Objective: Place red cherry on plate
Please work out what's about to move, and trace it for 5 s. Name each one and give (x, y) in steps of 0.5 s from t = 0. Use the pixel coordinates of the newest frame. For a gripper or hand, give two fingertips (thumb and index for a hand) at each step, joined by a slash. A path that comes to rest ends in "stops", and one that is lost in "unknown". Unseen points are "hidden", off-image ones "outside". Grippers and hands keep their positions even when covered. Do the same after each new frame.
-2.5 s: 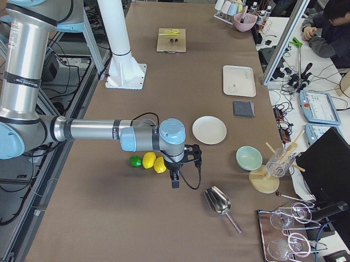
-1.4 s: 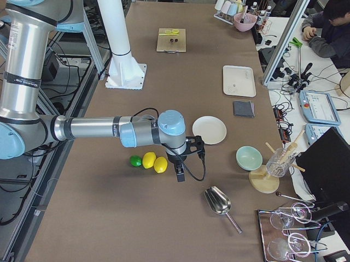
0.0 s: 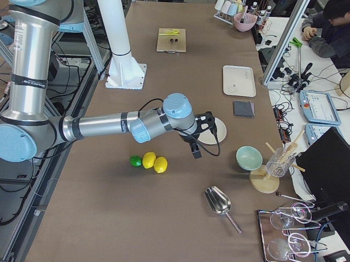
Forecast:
round white plate: (209, 130) (209, 130) (209, 130) (209, 130) (209, 129) (208, 113) (207, 96) (206, 78) (200, 75) (194, 74) (189, 73)
robot's right gripper: (195, 134)/(199, 151) (198, 135)/(199, 150) (198, 137)/(197, 149) (205, 139)/(204, 148) (206, 139)/(206, 146) (207, 137)/(207, 138) (208, 112)/(208, 113) (199, 87)/(199, 87) (187, 77)/(187, 78) (185, 76)/(184, 78) (194, 68)/(191, 78)

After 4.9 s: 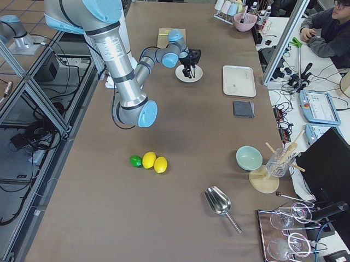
pair of dark red cherries: hidden hidden (174, 40) (174, 40) (174, 40) (174, 40) (174, 40) (174, 39) (174, 40) (179, 47) (185, 55)
hand on the right: outside outside outside outside outside outside outside (319, 29)/(318, 25) (326, 26)/(324, 22) stops
robot's left gripper: outside (198, 1)/(196, 3) (191, 19)/(190, 23) (185, 31)/(184, 36) (180, 36)/(179, 40) (177, 37)/(177, 40) (176, 39)/(176, 41) (176, 40)/(176, 41) (177, 40)/(177, 41) (183, 45)/(183, 45) (191, 55)/(191, 55)
robot's right gripper: (192, 69)/(189, 78) (202, 75)/(199, 86) (207, 90)/(206, 102) (207, 109)/(208, 123) (206, 112)/(207, 126) (206, 112)/(207, 126) (206, 113)/(207, 126) (206, 113)/(207, 126) (207, 113)/(208, 126) (208, 114)/(208, 127) (204, 121)/(205, 135)

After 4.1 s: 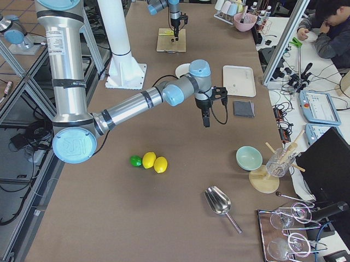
pair of dark red cherries: (174, 40) (180, 48) (186, 57) (190, 65) (189, 71) stops
hand on the right: (328, 26)/(325, 22) (328, 25)/(325, 22) (328, 25)/(325, 21) (328, 25)/(325, 21) (328, 25)/(325, 21) (326, 26)/(324, 22) (323, 31)/(320, 30) (320, 35)/(316, 36) stops
robot's left gripper: (178, 40)/(177, 41) (185, 47)/(185, 47) (192, 56)/(192, 57) (192, 60)/(192, 61) (193, 52)/(194, 57) (204, 26)/(204, 33) outside/(206, 5) outside outside outside outside
robot's right gripper: (207, 113)/(208, 126) (207, 115)/(208, 128) (203, 122)/(204, 136) (199, 130)/(199, 144) (197, 137)/(195, 152) (194, 151)/(193, 167) (185, 165)/(189, 183) stops

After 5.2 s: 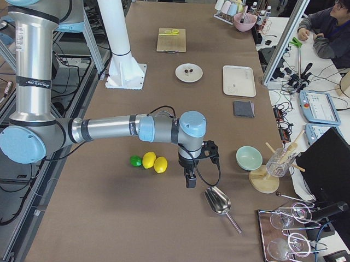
hand on the left: (309, 33)/(306, 38) (306, 34)/(303, 38) (302, 35)/(299, 39) (299, 37)/(295, 39) stops

